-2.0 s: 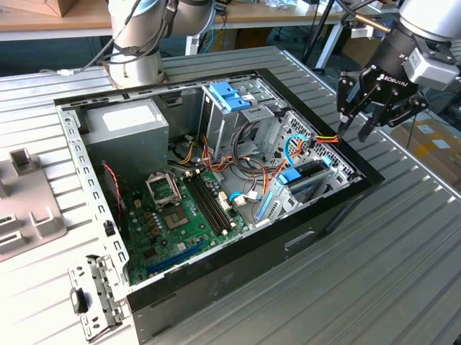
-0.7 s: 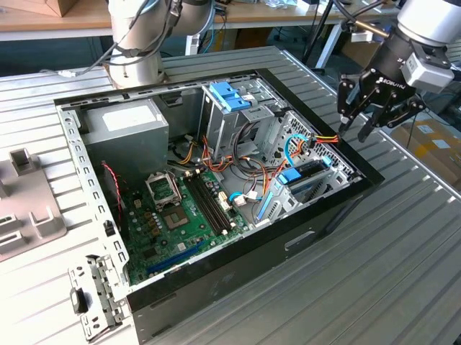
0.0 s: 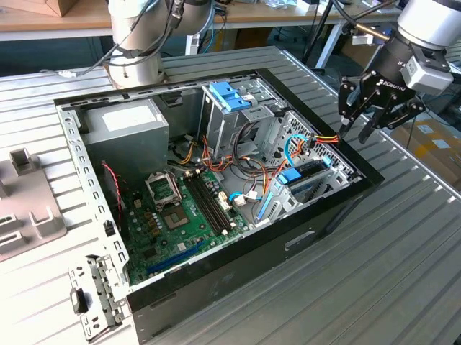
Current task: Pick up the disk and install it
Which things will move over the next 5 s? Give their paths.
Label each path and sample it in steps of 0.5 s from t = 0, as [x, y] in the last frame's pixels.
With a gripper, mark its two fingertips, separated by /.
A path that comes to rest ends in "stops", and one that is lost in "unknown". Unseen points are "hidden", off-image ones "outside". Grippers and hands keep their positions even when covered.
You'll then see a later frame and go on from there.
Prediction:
gripper: [344, 131]/[362, 136] [344, 133]/[361, 137] [340, 133]/[357, 137] [337, 133]/[354, 138] [334, 135]/[351, 139] [334, 135]/[351, 139] [338, 136]/[347, 139] [340, 137]/[344, 138] [340, 136]/[345, 137] [339, 130]/[343, 131] [337, 130]/[341, 131]

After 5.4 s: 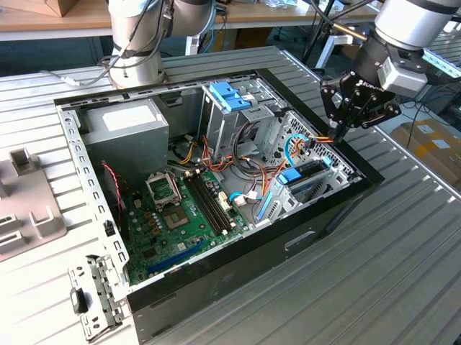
black SATA power connector with coloured wires: [334, 140] [332, 143] [329, 146] [327, 150] [325, 152] [324, 152] stops
gripper: [334, 135]/[338, 136] [331, 138]/[335, 139] [331, 141]/[335, 142] [329, 142]/[333, 144] [327, 144]/[331, 146] stops

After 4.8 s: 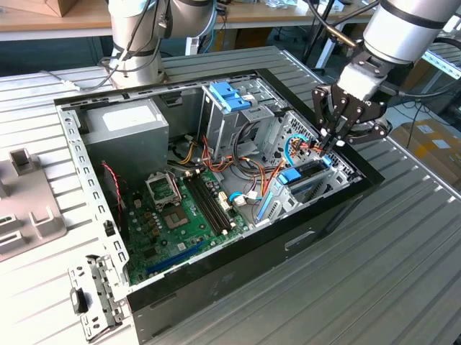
black SATA power connector with coloured wires: [321, 152] [321, 152] [320, 152] [320, 152] [319, 153] [316, 154] [314, 156] [311, 157] [309, 156] stops
gripper: [327, 146]/[330, 148] [327, 146]/[330, 148] [327, 146]/[330, 148] [327, 146]/[330, 149] [326, 147]/[329, 149] [324, 148]/[327, 151] [321, 151]/[323, 154] [320, 152]/[322, 155] [317, 153]/[320, 156] stops

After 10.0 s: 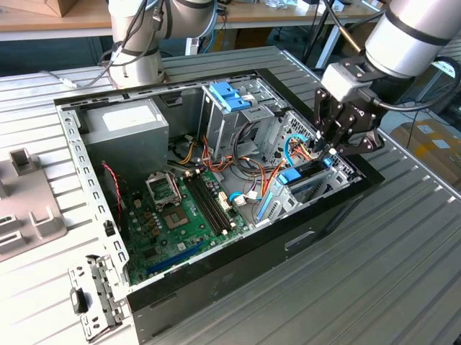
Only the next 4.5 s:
gripper: [320, 149]/[326, 155] [321, 153]/[321, 153] [320, 155]/[320, 155] [318, 158]/[318, 158] [319, 156]/[319, 157] [325, 152]/[325, 152] [330, 148]/[330, 149] [330, 148]/[330, 149] [330, 148]/[330, 149] [328, 145]/[333, 152]

